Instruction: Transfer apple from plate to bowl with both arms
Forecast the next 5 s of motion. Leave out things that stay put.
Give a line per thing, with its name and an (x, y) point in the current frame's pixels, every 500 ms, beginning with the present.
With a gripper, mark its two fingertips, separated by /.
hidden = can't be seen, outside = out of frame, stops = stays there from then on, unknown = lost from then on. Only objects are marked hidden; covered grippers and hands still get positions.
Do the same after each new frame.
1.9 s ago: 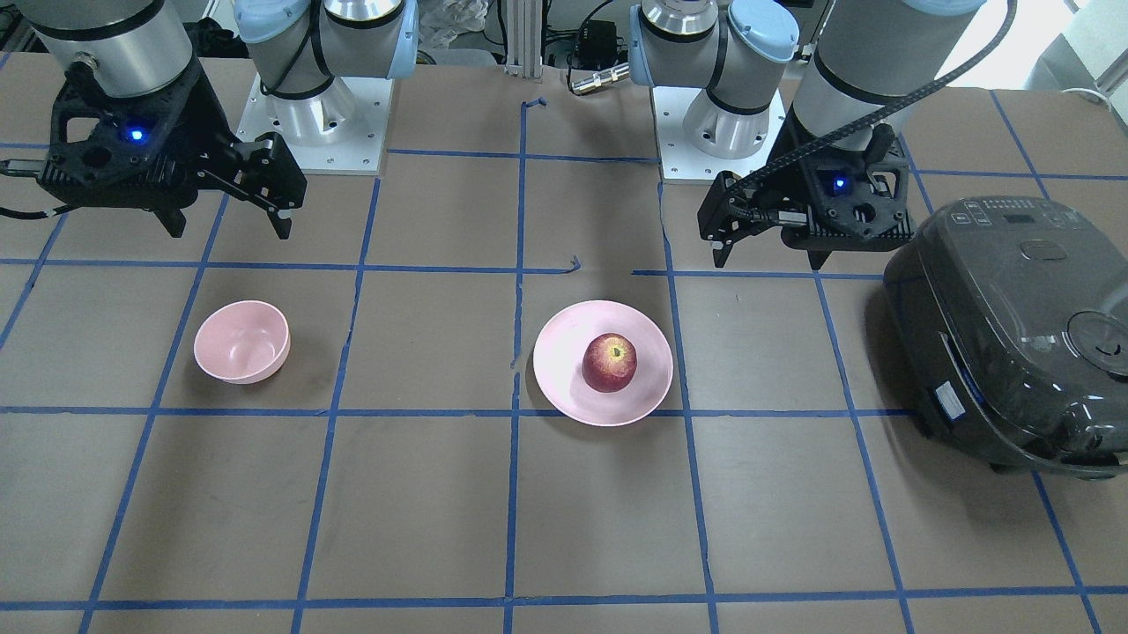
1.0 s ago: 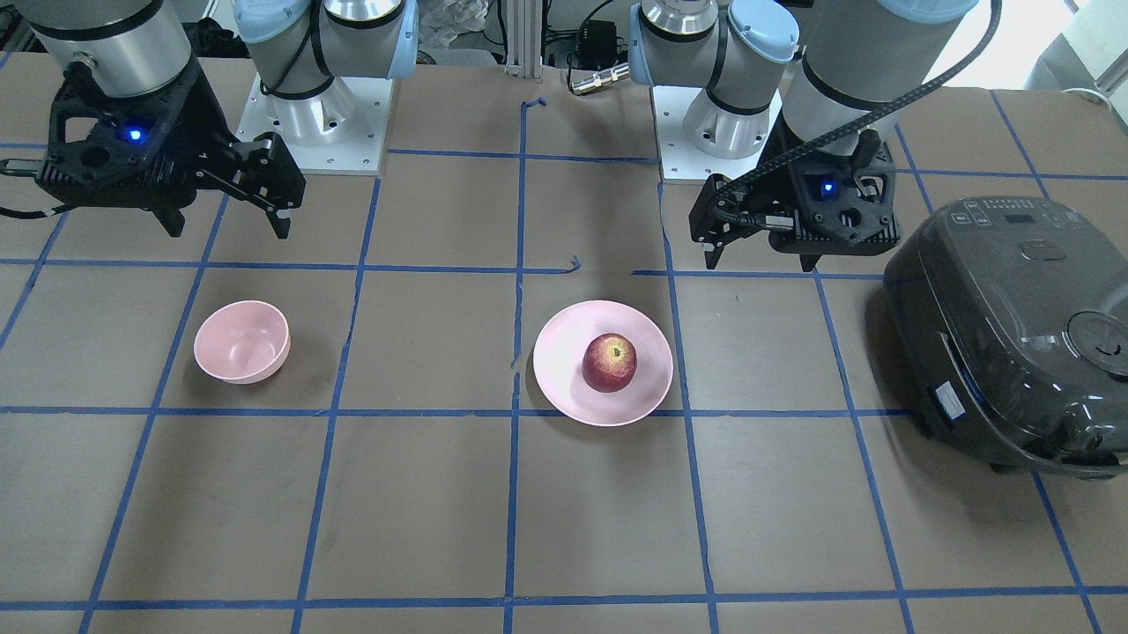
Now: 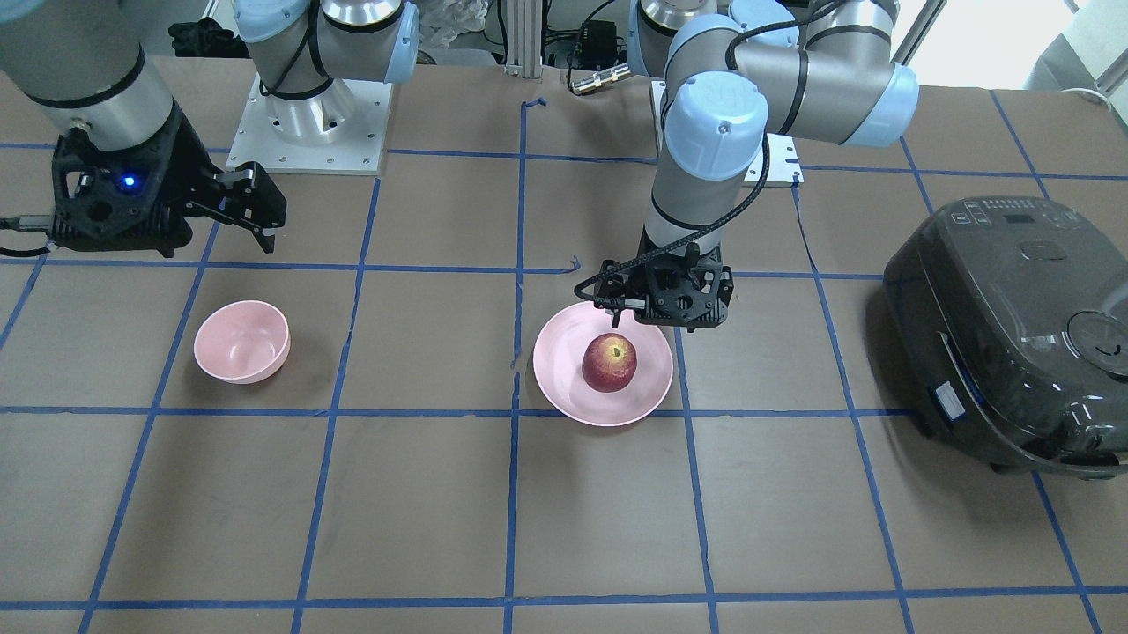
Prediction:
red apple: (610, 361) (610, 361) (610, 361) (610, 361) (610, 361) (610, 361) (608, 356) (605, 348) (545, 356) (477, 366) (420, 375)
small pink bowl: (242, 342) (242, 342) (242, 342) (256, 345) (311, 357) (365, 369) (398, 376) (411, 377) stops
robot's left gripper: (688, 327)/(618, 324) (669, 345)/(603, 341) (652, 362)/(588, 357) (632, 371)/(571, 363) (637, 382)/(578, 375) (629, 381)/(584, 376) (623, 373)/(577, 368) (633, 361)/(584, 357) (580, 370)/(532, 375) (485, 397)/(434, 411) (448, 392)/(400, 410)
robot's right gripper: (267, 246)/(176, 249) (280, 311)/(208, 316) (305, 329)/(245, 333) (289, 332)/(275, 333) (310, 341)/(306, 342) (415, 356)/(412, 357) (453, 353)/(432, 360) (432, 345)/(364, 362) (290, 303)/(202, 308) (239, 212)/(143, 211) (235, 206)/(137, 206)

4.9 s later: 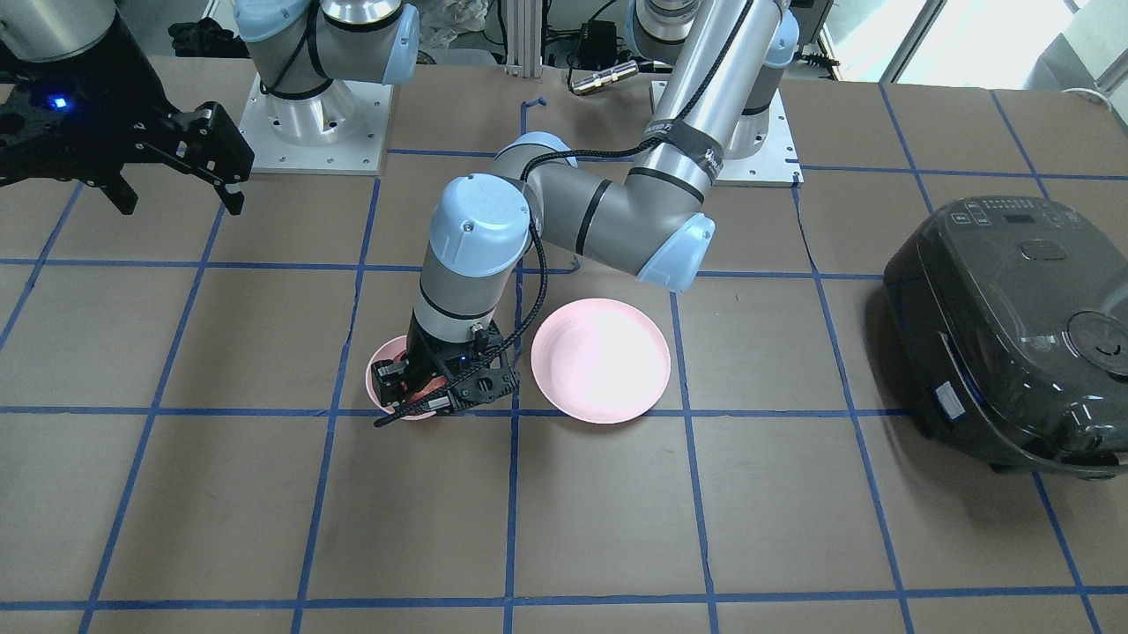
robot's left gripper: (447, 396)/(398, 414) (452, 381)/(406, 399) (457, 380)/(404, 400) (462, 375)/(397, 397) (529, 385)/(456, 396) (685, 347)/(604, 347) (799, 288)/(714, 295) (811, 265)/(724, 272) (812, 289)/(722, 296) (808, 292)/(720, 298) (808, 299)/(719, 305)

